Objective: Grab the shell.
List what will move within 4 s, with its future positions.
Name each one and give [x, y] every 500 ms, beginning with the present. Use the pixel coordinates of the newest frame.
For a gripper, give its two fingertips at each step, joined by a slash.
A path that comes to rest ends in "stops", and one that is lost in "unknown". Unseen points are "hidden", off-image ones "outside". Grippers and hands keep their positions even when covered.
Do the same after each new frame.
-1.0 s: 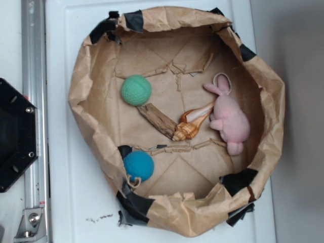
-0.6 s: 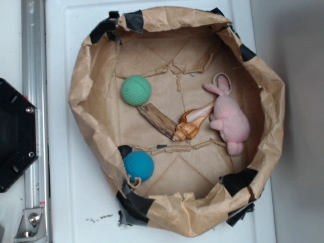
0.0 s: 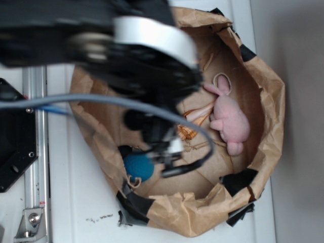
pink plush bunny: [229, 116] [230, 116] [238, 115] [241, 114] [240, 114] [240, 114] [241, 113] [244, 108] [245, 108]
orange spiral seashell: [191, 123] hidden hidden hidden hidden hidden hidden [195, 119] [187, 117]
black robot gripper: [148, 133]/[157, 96] [185, 138]/[192, 103] [194, 148]/[202, 113] [200, 141]/[207, 106] [204, 123]/[208, 87] [199, 130]/[184, 101] [209, 133]/[194, 105] [209, 128]/[196, 102] [193, 127]/[194, 99]

